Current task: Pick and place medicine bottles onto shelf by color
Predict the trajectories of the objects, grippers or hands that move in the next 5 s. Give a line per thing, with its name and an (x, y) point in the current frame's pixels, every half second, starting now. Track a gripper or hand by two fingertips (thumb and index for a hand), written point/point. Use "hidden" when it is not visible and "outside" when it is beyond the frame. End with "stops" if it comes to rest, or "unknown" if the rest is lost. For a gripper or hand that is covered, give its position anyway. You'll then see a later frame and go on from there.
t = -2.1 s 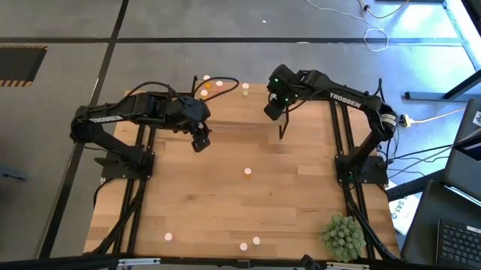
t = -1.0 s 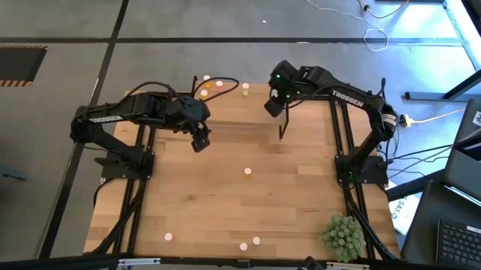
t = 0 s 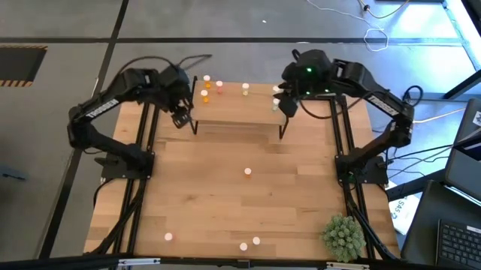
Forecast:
robot's left gripper: (180, 104)/(186, 113) (173, 105)/(176, 114) (176, 110)/(177, 119) (176, 106)/(178, 115) (174, 112)/(175, 121) (175, 108)/(176, 117) (174, 105)/(176, 114) (174, 107)/(176, 115) (174, 111)/(176, 118) stops
robot's right gripper: (274, 97)/(278, 88) (277, 119)/(277, 108) (278, 121)/(277, 110) (277, 119)/(276, 109) (277, 119)/(276, 109) (275, 118)/(274, 107) (275, 118)/(274, 107) (275, 117)/(274, 107) (275, 116)/(274, 106) stops

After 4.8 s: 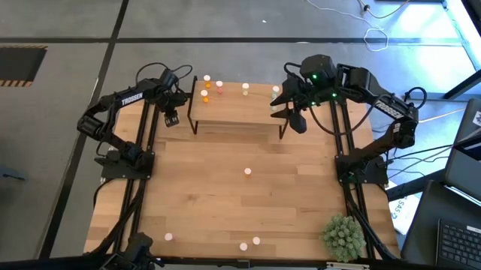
pale yellow medicine bottle: (176, 114) hidden hidden hidden hidden (199, 116) (228, 105) (239, 104) (240, 106) stops
robot's left gripper: (175, 113)/(176, 117) (173, 115)/(174, 118) (170, 120)/(171, 124) (163, 130)/(164, 134) (170, 120)/(172, 124) (198, 112)/(198, 116) (228, 102)/(228, 107) (237, 100)/(237, 104) (241, 104)/(240, 109) stops

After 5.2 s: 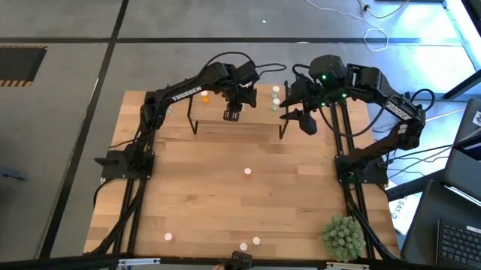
human hand: (224, 268)/(219, 265) (224, 268)/(219, 265) (225, 268)/(221, 266) (225, 268)/(222, 266) (225, 268)/(222, 267) (225, 268)/(221, 266) (223, 266)/(218, 259) (222, 263)/(216, 253) (220, 262)/(213, 249) (216, 264)/(210, 253) (213, 267)/(208, 258)
robot's right gripper: (280, 118)/(280, 107) (280, 118)/(279, 108) (280, 118)/(279, 108) (280, 117)/(279, 106) (281, 108)/(282, 97) stops

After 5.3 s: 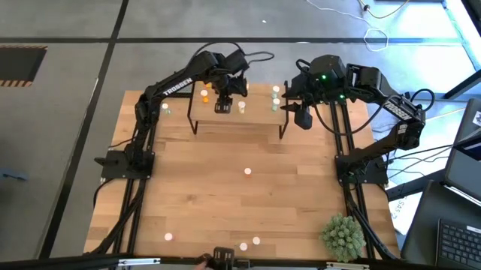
human hand: (211, 268)/(206, 260) outside outside outside outside outside outside outside outside outside (225, 265)/(214, 266)
robot's left gripper: (232, 94)/(230, 104) (234, 107)/(232, 116) (237, 114)/(236, 118) (237, 113)/(237, 113) (238, 119)/(238, 119) (240, 115)/(240, 115) (242, 112)/(242, 112) (244, 110)/(244, 110) (240, 110)/(240, 110) (242, 106)/(242, 106) (243, 105)/(243, 105)

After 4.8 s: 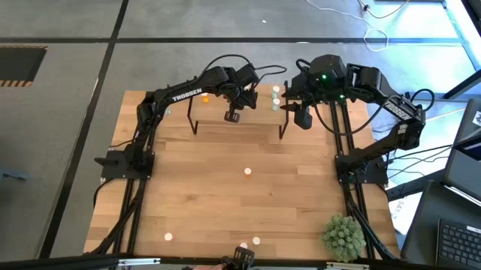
robot's left gripper: (244, 105)/(244, 105) (235, 105)/(235, 105) (226, 105)/(226, 105) (209, 120)/(209, 120) (192, 148)/(192, 148) (168, 171)/(168, 171) (158, 180)/(158, 180) stops
robot's right gripper: (280, 108)/(282, 97) (280, 108)/(282, 97) (280, 108)/(282, 97) (280, 108)/(282, 97) (277, 108)/(278, 97) (278, 132)/(274, 123) (265, 152)/(262, 143) (255, 167)/(251, 157) (251, 176)/(247, 167) stops

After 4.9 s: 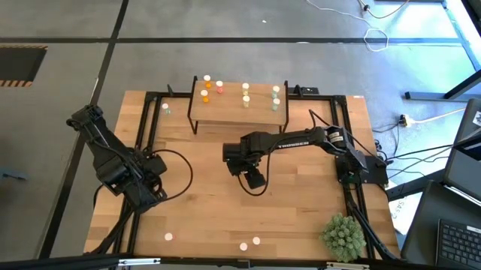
orange medicine bottle: (247, 173) (247, 173) (247, 173) (247, 173) (247, 173) hidden hidden hidden hidden (213, 154) (201, 156)
robot's left gripper: (159, 179)/(159, 179) (159, 179)/(159, 179) (159, 179)/(159, 179) (159, 179)/(159, 179) (159, 179)/(160, 179) (165, 173)/(165, 173) (169, 166)/(170, 167) (169, 160)/(171, 165) (176, 149)/(180, 157) (189, 153)/(192, 161) (198, 154)/(201, 163)
robot's right gripper: (248, 177)/(244, 168) (251, 176)/(247, 168) (250, 177)/(247, 168) (248, 176)/(246, 170) (249, 175)/(247, 169) (234, 165)/(233, 159) (229, 154)/(229, 148) (229, 154)/(228, 147) (228, 154)/(227, 147) (217, 155)/(216, 148) (206, 158)/(205, 152)

